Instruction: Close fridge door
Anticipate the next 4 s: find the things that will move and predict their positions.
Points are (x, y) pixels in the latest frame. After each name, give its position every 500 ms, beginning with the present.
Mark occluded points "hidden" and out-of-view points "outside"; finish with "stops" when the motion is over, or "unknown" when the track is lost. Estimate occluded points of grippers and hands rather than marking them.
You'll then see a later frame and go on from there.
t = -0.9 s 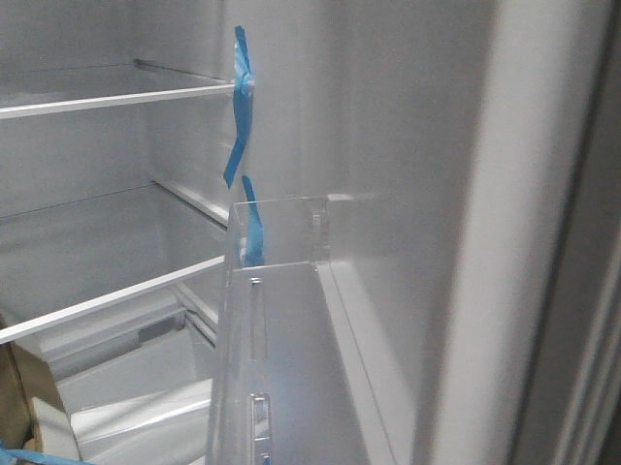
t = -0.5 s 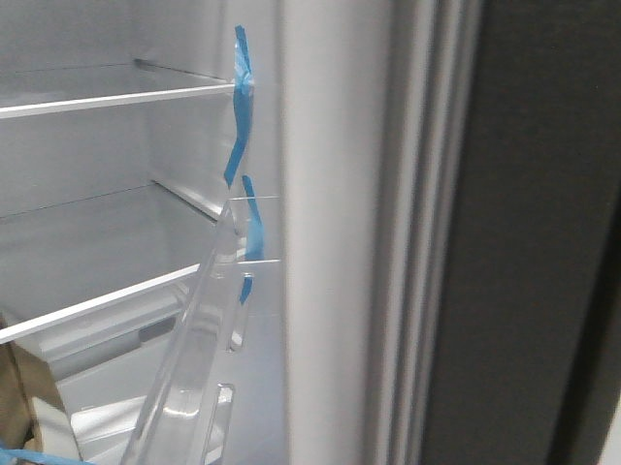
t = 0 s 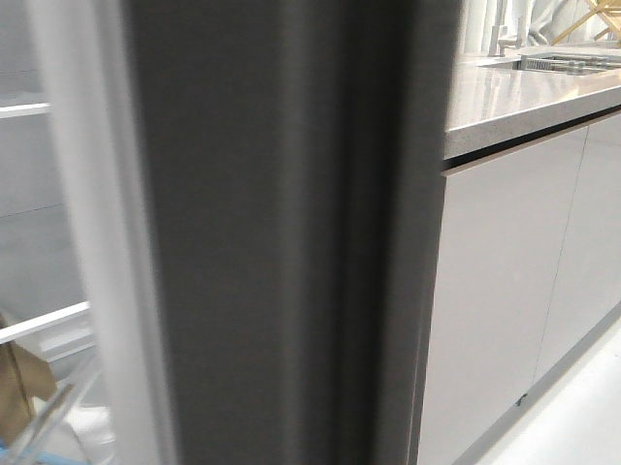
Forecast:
dark gray fridge door: (257, 231) (224, 231) (191, 231) (190, 231) (181, 231) stops

